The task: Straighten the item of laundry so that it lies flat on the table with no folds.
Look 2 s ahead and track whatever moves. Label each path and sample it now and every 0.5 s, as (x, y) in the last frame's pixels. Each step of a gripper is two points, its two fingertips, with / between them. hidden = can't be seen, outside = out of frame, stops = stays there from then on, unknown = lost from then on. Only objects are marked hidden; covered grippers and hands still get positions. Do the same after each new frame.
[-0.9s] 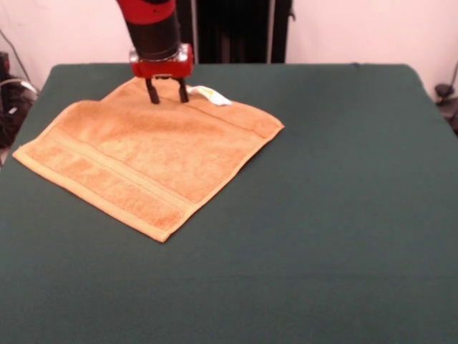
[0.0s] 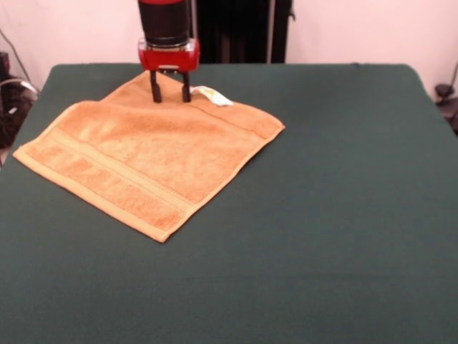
gripper: (185, 100)/(164, 99) (190, 97)/(169, 97) (233, 32)/(213, 34) outside (189, 6)/(170, 6)

